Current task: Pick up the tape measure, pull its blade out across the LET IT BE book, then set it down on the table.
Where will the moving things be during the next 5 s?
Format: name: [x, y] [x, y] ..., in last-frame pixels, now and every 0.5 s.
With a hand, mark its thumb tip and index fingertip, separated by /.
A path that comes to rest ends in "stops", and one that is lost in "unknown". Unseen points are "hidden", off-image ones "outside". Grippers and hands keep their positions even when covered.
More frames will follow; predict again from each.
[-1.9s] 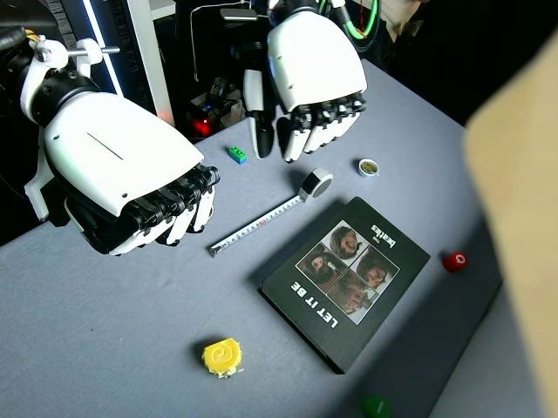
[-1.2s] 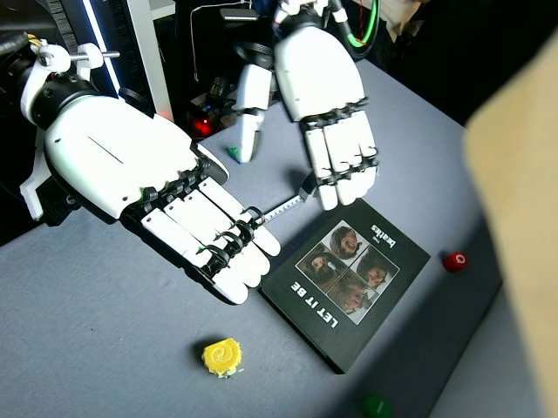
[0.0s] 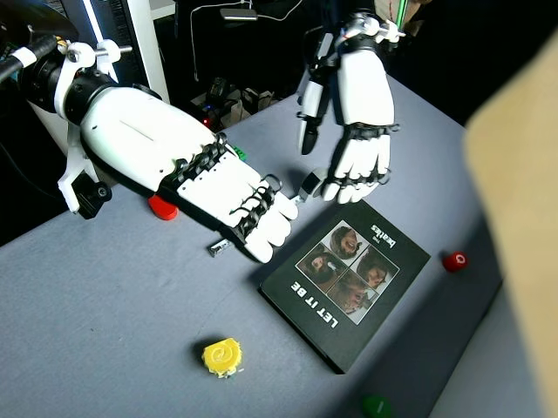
left robot hand: [228, 181] [241, 176] [241, 176] [242, 181] [250, 182] [254, 178] [245, 170] [243, 183] [241, 197] [239, 197] [240, 181]
right robot hand: [304, 154]/[326, 199] [310, 153]/[328, 194] [311, 152]/[325, 193] [310, 153]/[315, 196] [305, 159]/[318, 200] [311, 161]/[327, 201] [312, 163]/[332, 201] [313, 164]/[334, 202] [313, 164]/[335, 202] [310, 163]/[334, 201] [305, 164]/[331, 199]

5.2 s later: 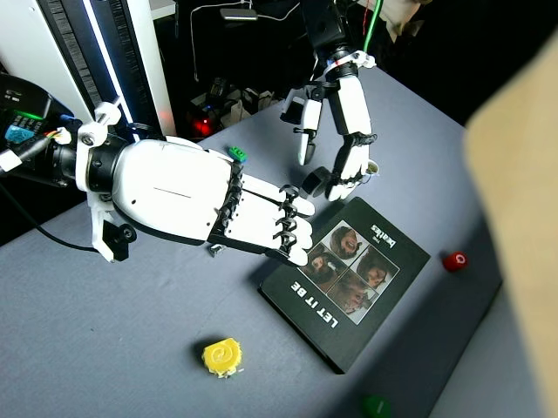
left robot hand: [241, 176] [242, 177] [246, 179] [245, 179] [244, 180] [246, 180] [248, 176] [250, 169] [252, 164] stops
right robot hand: [303, 165]/[330, 199] [307, 168]/[335, 202] [312, 169]/[337, 200] [307, 167]/[332, 199] [302, 166]/[327, 197] [299, 166]/[324, 197] [299, 168]/[324, 199] [300, 172]/[324, 201] [299, 177]/[320, 202] stops

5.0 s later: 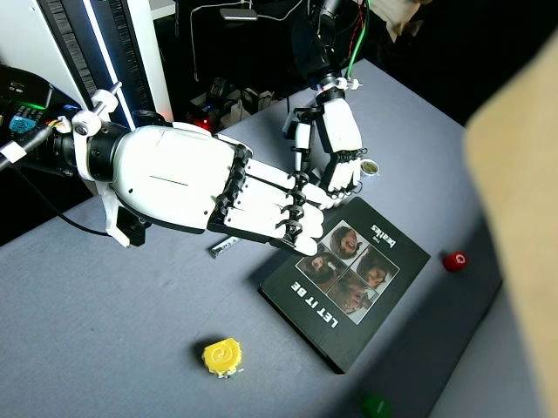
grey tape measure: [281, 207] [279, 205] [279, 206] [282, 209] [298, 215] [321, 224] [347, 228] [361, 231] [368, 233] [375, 234] [383, 235]
left robot hand: [253, 162] [253, 161] [248, 160] [239, 159] [274, 184] [302, 220] [316, 249] [328, 263] [339, 273] [345, 281] [351, 290]
right robot hand: [300, 181]/[321, 206] [301, 179]/[320, 197] [302, 174]/[320, 191] [307, 171]/[324, 192] [323, 173]/[345, 196] [346, 177]/[367, 203] [368, 178]/[392, 204] [379, 179]/[405, 205] [383, 180]/[410, 206] [390, 181]/[417, 206] [396, 181]/[425, 206]

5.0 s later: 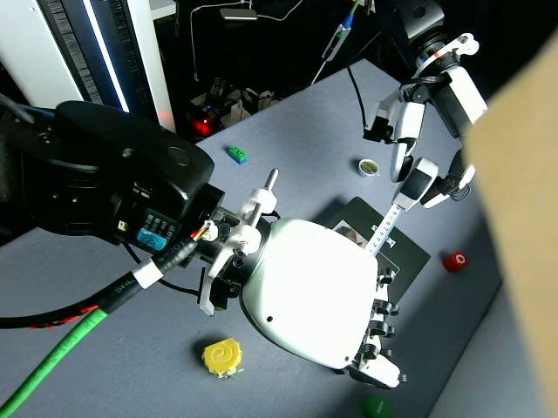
grey tape measure: [383, 235] [383, 235] [383, 235] [382, 236] [378, 241] [377, 242] [377, 243] [375, 244] [367, 248] [360, 258] [351, 267]
left robot hand: [351, 290] [352, 290] [352, 292] [350, 293] [338, 307] [336, 309] [335, 309] [332, 309] [317, 317] [300, 340] [274, 367]

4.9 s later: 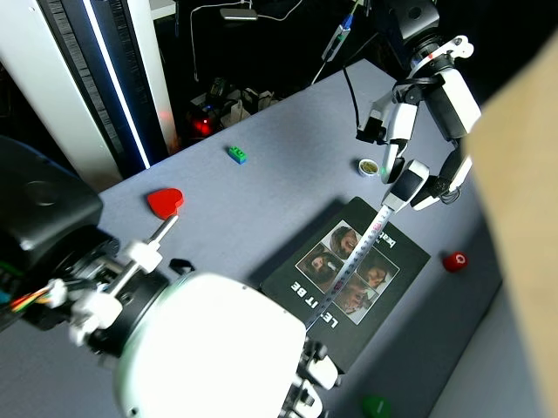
grey tape measure: [353, 265] [343, 278] [336, 286] [335, 286] [334, 287] [334, 287] [334, 280] [332, 260] [346, 266] [371, 271] [382, 268]
left robot hand: [281, 361] [249, 394] [225, 416] [224, 416] [224, 413] [227, 385] [249, 309] [269, 188] [282, 182] stops
right robot hand: [385, 183]/[414, 209] [385, 183]/[414, 209] [385, 183]/[414, 209] [385, 183]/[413, 209] [383, 183]/[411, 209] [384, 183]/[412, 207] [382, 182]/[407, 208] [378, 184]/[399, 211] [384, 192]/[403, 218] [399, 194]/[419, 218] [403, 192]/[424, 215]

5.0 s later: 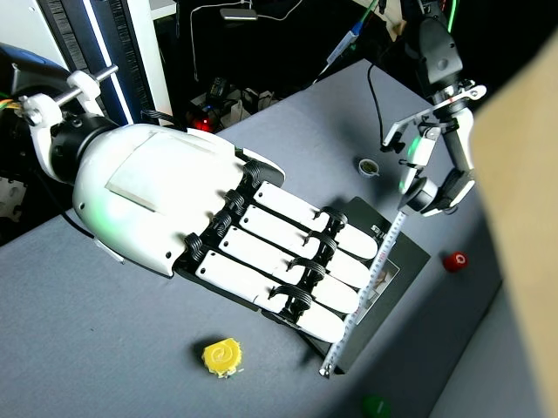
grey tape measure: [382, 268] [378, 259] [381, 258] [381, 258] [368, 254] [348, 248] [331, 236] [317, 221] [306, 222] [299, 227] [300, 231]
right robot hand: [403, 192]/[424, 215] [402, 190]/[420, 212] [409, 191]/[429, 213] [411, 192]/[430, 215] [403, 187]/[422, 211] [391, 179]/[410, 204] [377, 169]/[394, 194] [360, 158]/[377, 182] [348, 160]/[364, 184] [340, 164]/[355, 188] [339, 167]/[355, 190]

